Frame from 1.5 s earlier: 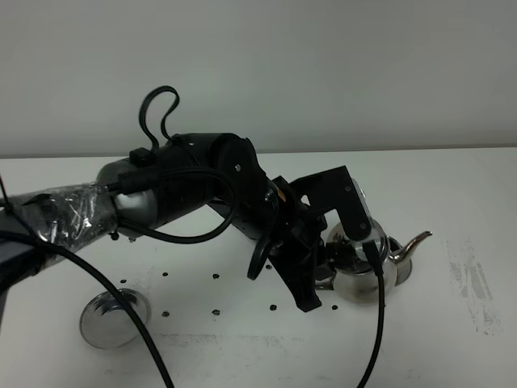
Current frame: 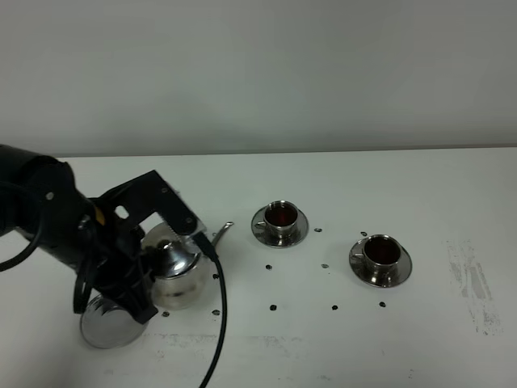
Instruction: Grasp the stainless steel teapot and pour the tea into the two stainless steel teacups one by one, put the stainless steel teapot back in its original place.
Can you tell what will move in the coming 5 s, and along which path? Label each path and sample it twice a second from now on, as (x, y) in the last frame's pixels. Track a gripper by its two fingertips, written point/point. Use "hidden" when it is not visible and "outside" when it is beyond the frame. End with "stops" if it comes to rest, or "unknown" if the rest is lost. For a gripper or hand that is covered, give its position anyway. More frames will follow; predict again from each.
stainless steel teapot: (175, 266) (111, 281) (108, 294) (111, 298) (111, 300) stops
black robot gripper: (152, 281)/(150, 317) (95, 299)/(110, 318) (93, 312)/(111, 328) (99, 314)/(118, 330) (99, 313)/(117, 331) (99, 313)/(117, 332) (93, 307)/(110, 330) (65, 284)/(78, 316) (33, 262)/(39, 301) outside outside

